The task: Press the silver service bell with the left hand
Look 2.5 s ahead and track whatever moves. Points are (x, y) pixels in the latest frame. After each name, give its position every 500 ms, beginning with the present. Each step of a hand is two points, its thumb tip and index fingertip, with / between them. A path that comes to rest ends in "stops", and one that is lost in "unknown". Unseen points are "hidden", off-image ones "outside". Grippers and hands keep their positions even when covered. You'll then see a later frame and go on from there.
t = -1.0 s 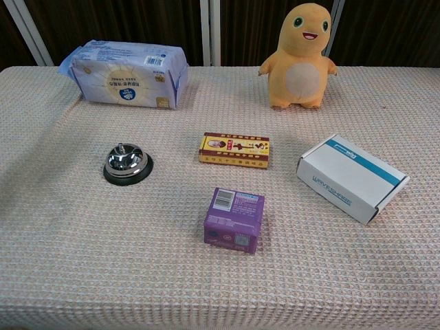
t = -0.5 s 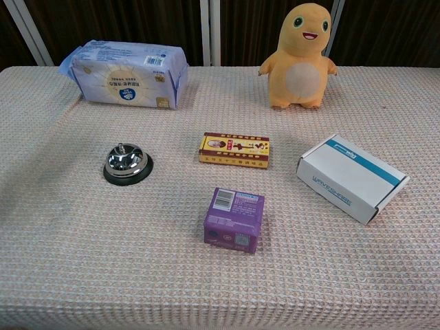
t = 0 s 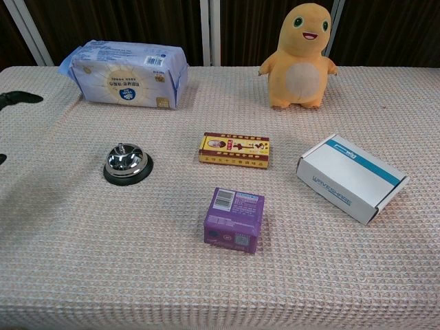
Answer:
left robot hand: (5, 157)/(41, 99) (52, 184)/(91, 140) (74, 191)/(115, 144) (83, 186)/(123, 140) (83, 179)/(121, 134) (80, 182)/(118, 139)

